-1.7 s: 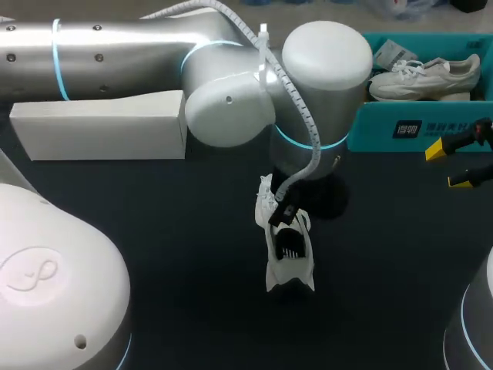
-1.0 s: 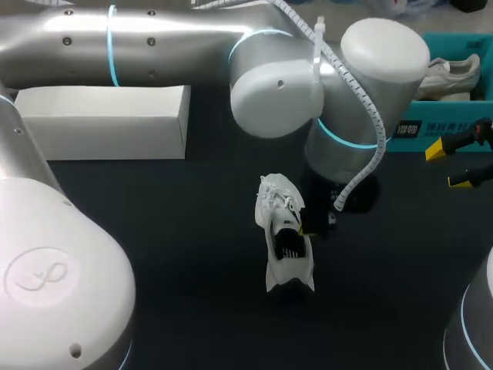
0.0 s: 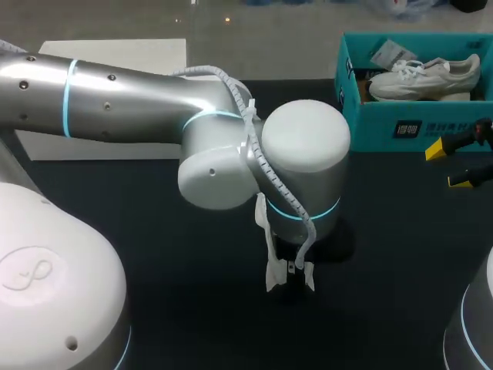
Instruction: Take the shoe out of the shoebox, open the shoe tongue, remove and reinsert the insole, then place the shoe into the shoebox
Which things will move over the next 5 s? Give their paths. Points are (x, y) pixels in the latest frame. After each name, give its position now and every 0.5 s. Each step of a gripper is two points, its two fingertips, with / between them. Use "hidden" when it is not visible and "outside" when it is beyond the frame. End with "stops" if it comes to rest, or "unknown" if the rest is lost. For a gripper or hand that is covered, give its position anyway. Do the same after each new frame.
white sneaker: (285, 235) (285, 235) (284, 230) (278, 205) (273, 181) (276, 141) (274, 130) (243, 117) (174, 106) (96, 96) (71, 90)
robot's left gripper: (298, 252)/(298, 294) (290, 261)/(293, 301) (292, 273)/(294, 294) (294, 277)/(296, 284) (294, 235)/(297, 241) (302, 196)/(304, 204) (296, 188)/(298, 195) (270, 173)/(273, 180) (182, 157)/(183, 163) (107, 136)/(109, 141) (75, 117)/(76, 121)

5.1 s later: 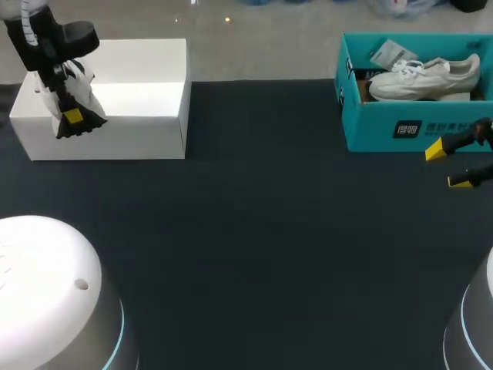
white sneaker: (69, 89) (71, 89) (50, 78) (28, 68) (14, 60) (25, 54) (39, 45) (54, 49) (72, 52) (72, 58) (71, 64)
robot's left gripper: (76, 117)/(77, 121) (78, 116)/(79, 121) (37, 104)/(36, 109) (9, 99)/(8, 104) (13, 91)/(12, 95) (18, 86)/(18, 90) (22, 77)/(19, 81) (9, 75)/(2, 78) (11, 70)/(3, 72) (10, 70)/(3, 70) (8, 68)/(1, 68)

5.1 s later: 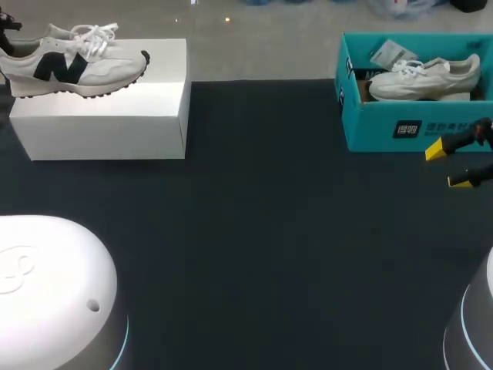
white sneaker: (71, 65) (81, 73) (90, 81) (98, 91) (103, 105) (106, 116) (108, 122) stops
robot's left gripper: (7, 68)/(0, 68) (21, 72)/(14, 71) (33, 73)/(27, 73) (45, 94)/(38, 94) (48, 115)/(42, 114) (50, 131)/(44, 131) (57, 136)/(47, 135) (62, 102)/(28, 100) (50, 62)/(12, 71) (38, 58)/(7, 79) (37, 56)/(7, 77)
robot's right gripper: (427, 159)/(447, 181) (427, 159)/(447, 181) (427, 159)/(447, 181) (427, 159)/(447, 181) (427, 159)/(447, 181) (427, 159)/(447, 181) (427, 159)/(447, 181) (427, 159)/(447, 181) (427, 159)/(447, 182) (450, 113)/(480, 121) (446, 74)/(483, 78)

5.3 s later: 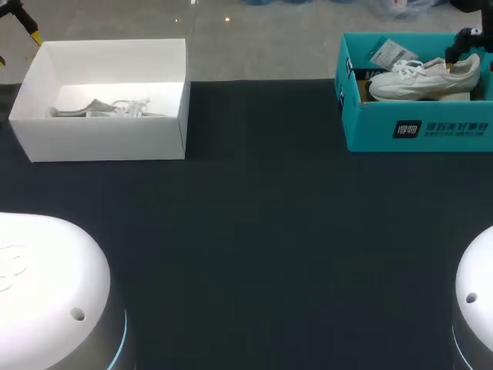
white sneaker: (425, 82) (425, 82) (425, 82) (425, 82) (425, 82) (425, 82) (425, 82) (425, 82) (425, 82) (427, 82) (435, 70)
robot's right gripper: (448, 66)/(488, 68) (446, 66)/(487, 66) (456, 50)/outside (459, 44)/outside (462, 40)/outside (464, 56)/outside (466, 59)/outside (461, 61)/outside (461, 70)/(490, 73) (475, 76)/(480, 77) (485, 60)/(489, 60)

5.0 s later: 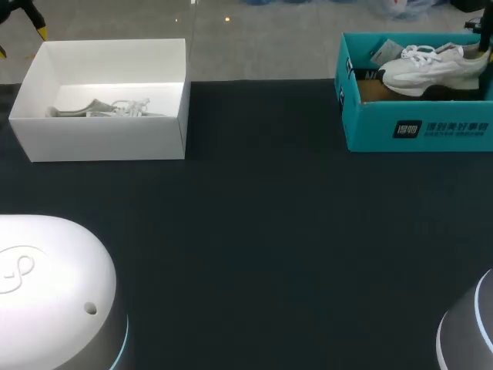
white sneaker: (435, 70) (446, 43) (458, 15) (456, 31) (450, 47) (448, 63) (438, 89) (419, 112) (399, 141) (378, 169) (358, 191)
robot's right gripper: (485, 60)/(489, 60) outside outside outside outside outside outside (485, 91)/(489, 91) (449, 127)/(453, 127) (436, 146)/(440, 146) (435, 146)/(440, 146)

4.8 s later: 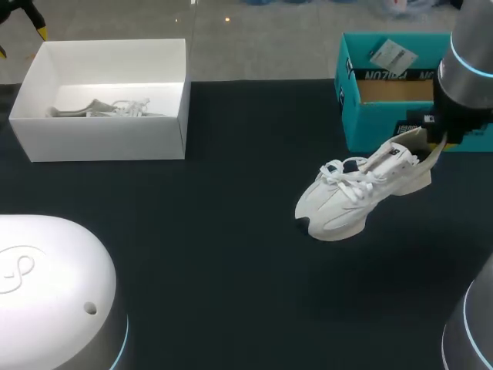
white sneaker: (366, 187) (347, 198) (327, 210) (306, 227) (290, 261) (285, 283) (282, 290) (277, 290) stops
robot's right gripper: (435, 146)/(440, 146) (428, 161)/(433, 161) (401, 178)/(406, 178) (387, 193)/(391, 194) (364, 230)/(368, 231) (356, 250)/(360, 250) (346, 253)/(350, 254) (314, 249)/(342, 251) (303, 232)/(348, 233) (308, 233)/(355, 230) (312, 237)/(355, 224)

